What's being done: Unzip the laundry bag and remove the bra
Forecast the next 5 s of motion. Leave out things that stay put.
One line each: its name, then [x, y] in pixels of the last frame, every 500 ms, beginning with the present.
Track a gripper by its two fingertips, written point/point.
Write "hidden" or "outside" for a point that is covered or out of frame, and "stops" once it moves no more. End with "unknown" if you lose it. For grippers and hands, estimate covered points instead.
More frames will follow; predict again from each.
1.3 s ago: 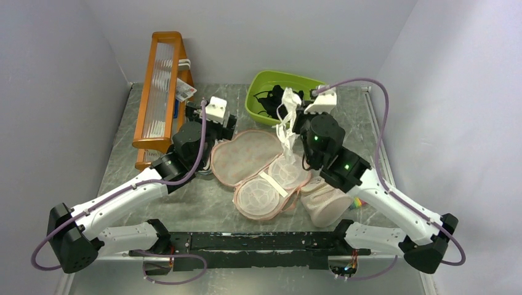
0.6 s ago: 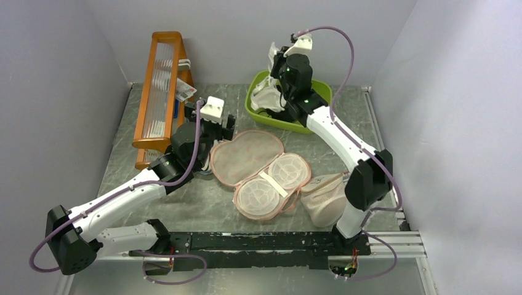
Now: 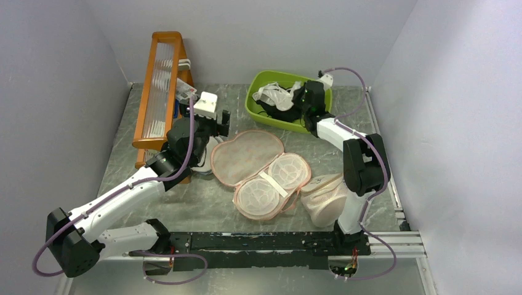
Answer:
white bra: [277, 95] [285, 97] stops
peach patterned mesh laundry bag: [260, 173] [260, 173] [260, 173] [260, 173] [260, 173] [260, 173] [260, 173] [260, 173] [260, 172] [263, 172] [270, 182]
robot's left gripper: [201, 104]/[227, 111] [205, 106]/[230, 114] [207, 105]/[233, 113] [211, 106]/[236, 115] [214, 108]/[238, 117] [237, 119]/[256, 131] [231, 125]/[249, 136] [226, 133]/[241, 141] [238, 140]/[239, 140] [259, 135]/[259, 135] [278, 156]/[278, 156]
robot's right gripper: [295, 91]/[296, 91] [313, 103]/[314, 103] [312, 108]/[313, 109] [309, 109]/[316, 112] [300, 114]/[320, 117] [276, 137]/[297, 132] [292, 141]/[316, 141] [294, 139]/[318, 140] [294, 139]/[317, 140] [296, 137]/[320, 139] [327, 137]/[347, 148]

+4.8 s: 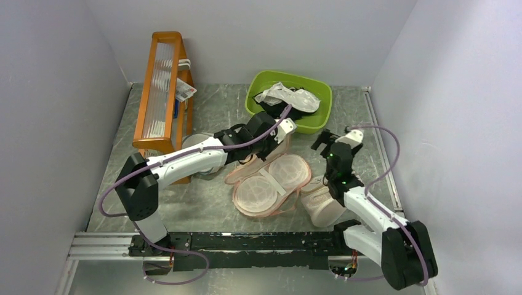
peach patterned mesh laundry bag: [269, 179] [271, 186] [270, 190] [259, 181] [248, 173] stops
robot's left gripper: [272, 149]/[272, 149] [294, 176]/[294, 176] [294, 201]/[297, 205] [283, 185]/[294, 195] [266, 170]/[280, 179] [261, 148]/[279, 160] [198, 99]/[221, 103] [175, 71]/[200, 80] [129, 54]/[163, 59] [130, 62]/[163, 64] [130, 61]/[163, 63]
robot's right gripper: [319, 135]/[341, 144] [323, 138]/[344, 149] [322, 139]/[342, 148] [322, 138]/[343, 148] [322, 138]/[342, 148] [321, 138]/[341, 148] [316, 137]/[337, 145] [297, 133]/[321, 135] [316, 76]/[348, 79] [333, 66]/[368, 72] [343, 66]/[378, 75]

